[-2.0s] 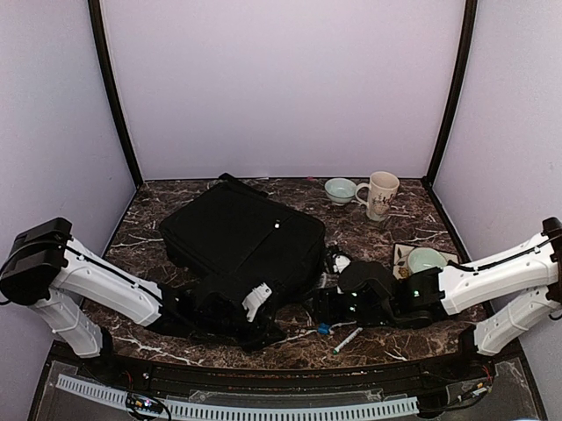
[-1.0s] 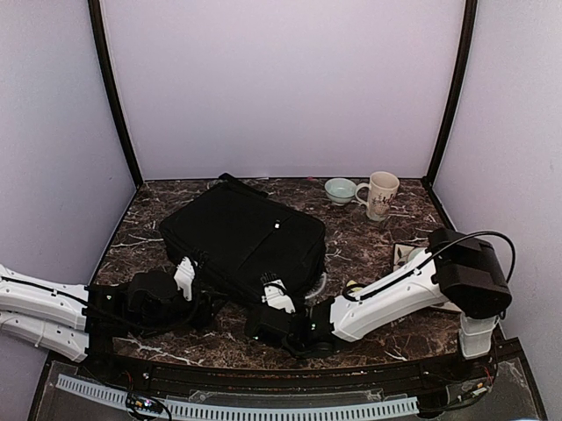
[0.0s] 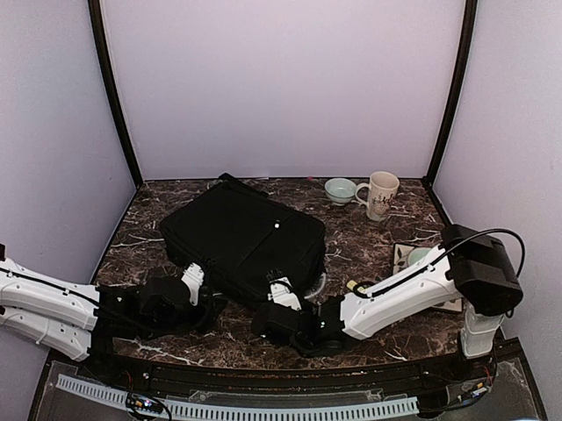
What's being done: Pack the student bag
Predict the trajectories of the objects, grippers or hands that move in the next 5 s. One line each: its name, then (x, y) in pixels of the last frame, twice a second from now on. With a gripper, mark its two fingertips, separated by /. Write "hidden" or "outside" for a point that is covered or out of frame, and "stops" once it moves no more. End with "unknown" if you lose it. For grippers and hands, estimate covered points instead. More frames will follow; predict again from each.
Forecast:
black backpack: (243, 240) (245, 243) (246, 245) (248, 246) (254, 250) (266, 256) (262, 255) (254, 252) (251, 250) stops
left gripper: (227, 303)/(226, 297) (243, 318)/(239, 310) (276, 319)/(272, 307) (284, 316)/(282, 305) (287, 313)/(285, 303) (281, 309)/(279, 302) (279, 310)/(278, 304) (282, 314)/(281, 309) (288, 314)/(287, 309) (285, 313)/(284, 308) (283, 313)/(282, 308)
right gripper: (254, 318)/(258, 307) (272, 314)/(275, 306) (282, 312)/(286, 306) (290, 311)/(293, 305) (308, 308)/(312, 302) (337, 301)/(340, 295) (326, 303)/(328, 297) (303, 311)/(305, 305) (293, 313)/(295, 307) (297, 311)/(299, 305) (310, 308)/(311, 303)

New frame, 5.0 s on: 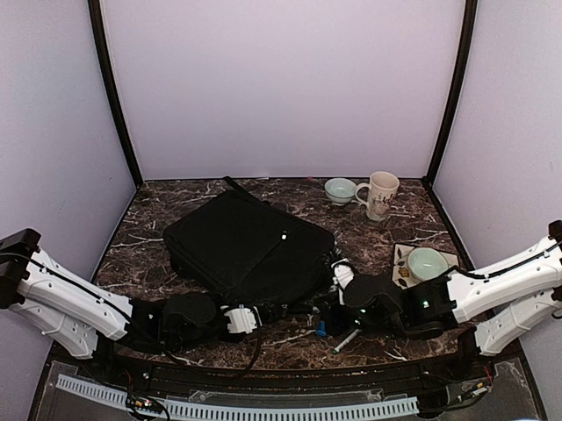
left gripper: (283, 313)/(282, 308) (277, 311)/(276, 306) (276, 310)/(275, 305) (274, 310)/(274, 304) (274, 310)/(273, 304) (275, 310)/(274, 304) (276, 310)/(276, 304) (276, 308)/(275, 303) (258, 312)/(257, 305) (249, 319)/(249, 311) (242, 328)/(242, 317)
right gripper: (313, 308)/(314, 303) (306, 313)/(308, 307) (284, 321)/(286, 314) (279, 322)/(282, 315) (283, 322)/(285, 315) (284, 323)/(286, 316) (303, 317)/(306, 310) (306, 309)/(309, 303) (291, 311)/(294, 305) (287, 312)/(289, 306) (284, 313)/(287, 307)

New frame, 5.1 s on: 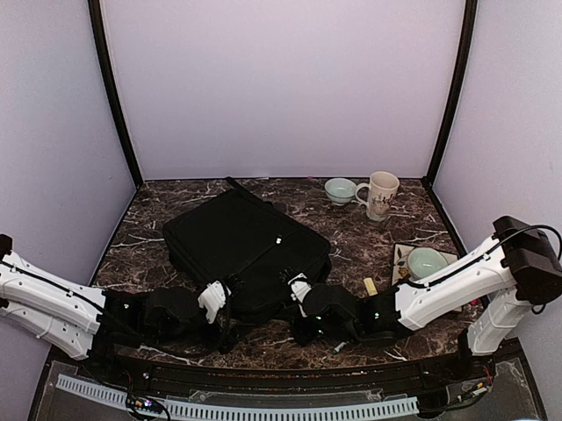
black backpack: (245, 253) (244, 253) (243, 254) (239, 255) (233, 258) (227, 262) (224, 264) (224, 266) (224, 267) (226, 267) (230, 267)
left gripper: (241, 330)/(240, 318) (248, 325)/(247, 317) (242, 321)/(241, 315) (236, 318)/(235, 311) (225, 318)/(224, 312) (226, 326)/(225, 320) (241, 330)/(240, 324) (238, 330)/(237, 324) (225, 330)/(224, 324) (221, 329)/(220, 323) (219, 329)/(218, 323)
right gripper: (284, 313)/(286, 307) (284, 311)/(287, 305) (286, 307)/(288, 300) (288, 299)/(290, 293) (287, 293)/(288, 287) (288, 296)/(290, 290) (274, 314)/(277, 307) (273, 317)/(275, 310) (285, 306)/(288, 299) (305, 294)/(307, 287) (287, 327)/(290, 319)

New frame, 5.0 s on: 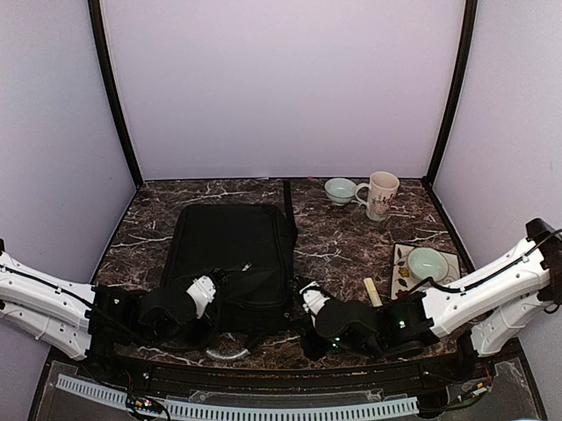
left gripper: (220, 330)/(219, 324) (210, 323)/(209, 317) (230, 334)/(230, 327) (252, 338)/(252, 331) (250, 339)/(249, 332) (243, 338)/(242, 331) (247, 339)/(246, 332) (236, 321)/(244, 307) (262, 296)/(262, 284) (256, 289)/(251, 282) (249, 287)/(245, 280)
right gripper: (289, 326)/(292, 318) (260, 334)/(263, 327) (260, 333)/(263, 326) (270, 335)/(273, 328) (293, 312)/(295, 306) (297, 300)/(298, 294) (296, 299)/(298, 294) (290, 302)/(290, 293) (275, 294)/(276, 282) (281, 293)/(282, 283) (279, 291)/(280, 284)

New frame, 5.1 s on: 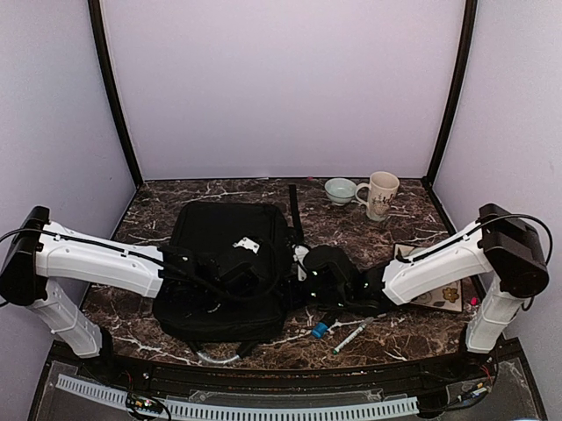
left gripper: (248, 287)/(244, 280) (241, 284)/(237, 278) (234, 281)/(233, 273) (230, 281)/(231, 273) (228, 282)/(229, 275) (229, 284)/(230, 278) (224, 282)/(224, 277) (223, 281)/(223, 277) (223, 281)/(223, 277) (221, 281)/(221, 276) (215, 281)/(215, 276)

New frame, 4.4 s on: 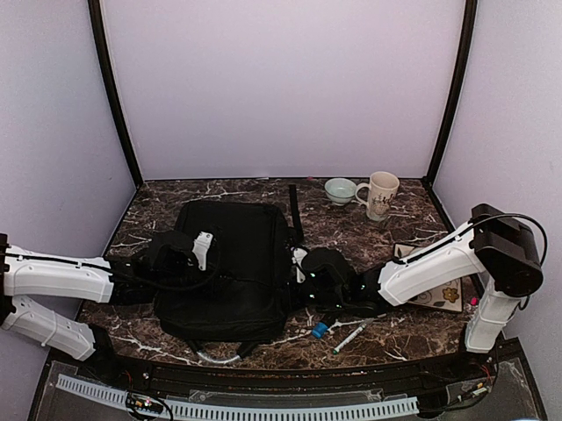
left gripper: (222, 281)/(222, 276) (216, 281)/(216, 276) (202, 280)/(202, 275) (187, 280)/(187, 275) (185, 281)/(185, 276) (188, 282)/(188, 278) (192, 283)/(192, 279) (202, 282)/(202, 278) (208, 281)/(208, 276) (212, 281)/(212, 276) (215, 281)/(215, 276)
right gripper: (279, 291)/(280, 285) (279, 292)/(280, 286) (280, 292)/(281, 286) (283, 292)/(284, 286) (286, 292)/(287, 286) (288, 293)/(289, 286) (297, 295)/(298, 281) (330, 309)/(328, 294) (359, 301)/(346, 282) (361, 302)/(358, 288) (363, 303)/(368, 294)

